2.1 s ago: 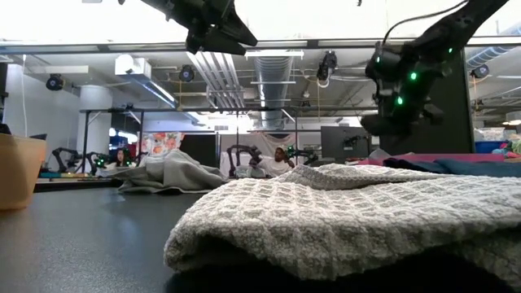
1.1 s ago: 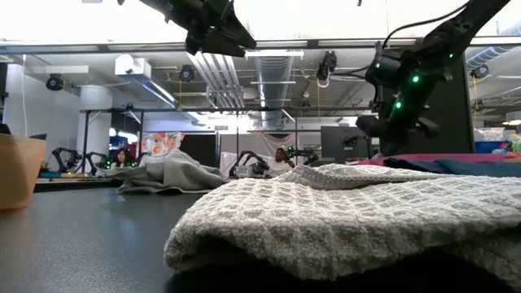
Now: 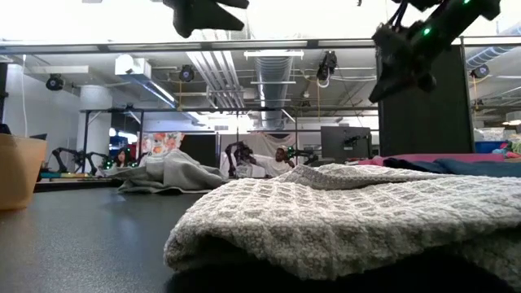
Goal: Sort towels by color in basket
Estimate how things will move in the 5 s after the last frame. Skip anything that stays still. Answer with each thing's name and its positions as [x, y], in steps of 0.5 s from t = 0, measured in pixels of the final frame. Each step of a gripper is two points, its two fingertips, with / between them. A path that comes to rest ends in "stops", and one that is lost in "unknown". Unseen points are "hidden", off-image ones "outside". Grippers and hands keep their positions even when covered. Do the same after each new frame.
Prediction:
light gray waffle towel: [358, 218] [358, 218] [358, 217] [358, 216] [358, 215] [357, 208] [333, 147] [288, 106] [282, 95] [315, 89] [324, 88]
left gripper: [243, 27]/[248, 5] [254, 81]/[258, 54] [261, 119]/[266, 95] [266, 147]/[273, 129] [272, 175]/[281, 164] [271, 176]/[279, 168] [279, 50]/[287, 43] outside outside outside outside
right gripper: [370, 100]/[374, 102] [382, 79]/[387, 81] [386, 73]/[391, 76] [385, 77]/[389, 80] [383, 81]/[387, 84] [382, 81]/[386, 85] [366, 57]/[370, 59] [345, 21]/[349, 23] [334, 0]/[338, 0] [319, 2]/[322, 0] outside

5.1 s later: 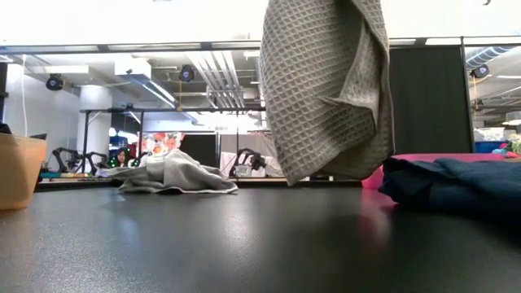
light gray waffle towel: [326, 88] [341, 78] [349, 71] [343, 69] [327, 66] [282, 55] [277, 59] [254, 69] [299, 56] [307, 49] [326, 52]
left gripper: outside outside outside [295, 0]/[297, 0] [299, 1]/[302, 0] [275, 0]/[278, 0] [268, 0]/[272, 0] [254, 1]/[258, 0] [273, 0]/[277, 0] outside [252, 0]/[256, 0]
right gripper: outside outside outside outside outside [355, 0]/[359, 0] [356, 0]/[360, 0] [339, 0]/[344, 0] [311, 0]/[315, 0] outside [321, 7]/[323, 1]

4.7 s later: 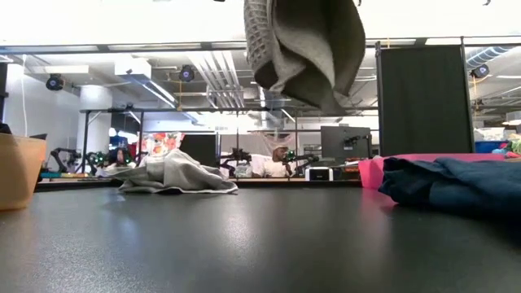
light gray waffle towel: [306, 47] [339, 55] [367, 91] [401, 111] [427, 130] [431, 140] [435, 149] [431, 156] [428, 163] [425, 163] [423, 163]
left gripper: outside [252, 0]/[256, 0] [250, 2]/[260, 0] [236, 19]/[254, 9] [235, 18]/[252, 7] [233, 21]/[250, 12] [230, 24]/[248, 16] stops
right gripper: outside [321, 7]/[323, 1] [351, 58]/[355, 59] [383, 81]/[388, 82] [399, 103]/[405, 103] [405, 119]/[412, 119] [412, 135]/[418, 135] [407, 145]/[414, 145] [402, 154]/[410, 154] [394, 153]/[412, 150] [393, 136]/[415, 133]

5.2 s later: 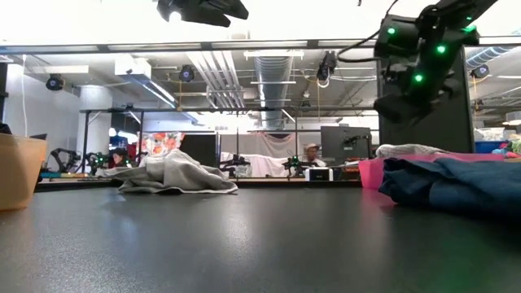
left gripper: [230, 24]/[248, 16] [231, 24]/[249, 15] [237, 27]/[254, 12] [262, 35]/[278, 7] [325, 42]/[353, 7] [391, 97]/[459, 47] [425, 144]/[505, 106] [431, 180]/[509, 157] [436, 193]/[485, 183] [443, 162]/[450, 157] [418, 71]/[431, 65]
right gripper: [394, 126]/[415, 125] [396, 141]/[412, 139] [394, 110]/[408, 110] [410, 68]/[418, 69] [475, 31]/[488, 23] [509, 26]/[519, 16] [504, 24]/[513, 16] outside outside outside [487, 18]/[494, 9]

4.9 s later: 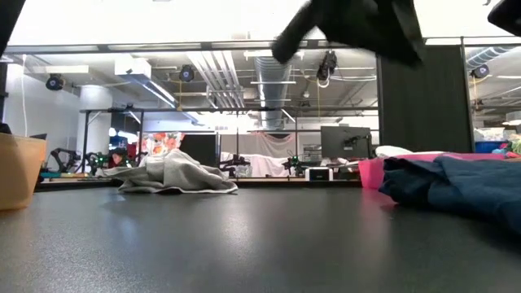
navy blue towel: [463, 189] [463, 189] [463, 189] [465, 190] [463, 196] [432, 160] [346, 95] [300, 62] [329, 39] [300, 24] [297, 28]
left gripper: [417, 66]/[425, 61] [422, 94]/[454, 80] [424, 150]/[480, 133] [438, 195]/[502, 175] [444, 182]/[473, 168] [410, 105]/[420, 98] [350, 25]/[359, 20] outside outside outside outside
right gripper: [488, 19]/[495, 10] [485, 17]/[493, 8] [483, 16]/[491, 7] [481, 10]/[488, 3] [475, 7]/[482, 0] [450, 8]/[458, 0] [427, 2]/[436, 0] outside outside outside outside

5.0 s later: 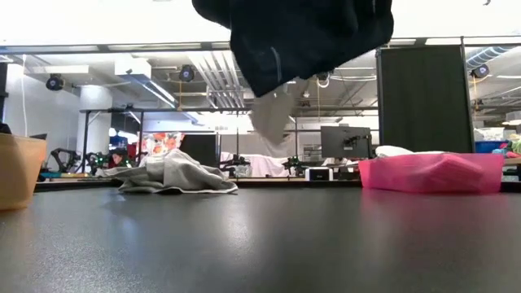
navy blue towel: [297, 28] [297, 41] [296, 44] [297, 40] [258, 31] [140, 34] [27, 59] [0, 77] hidden hidden hidden

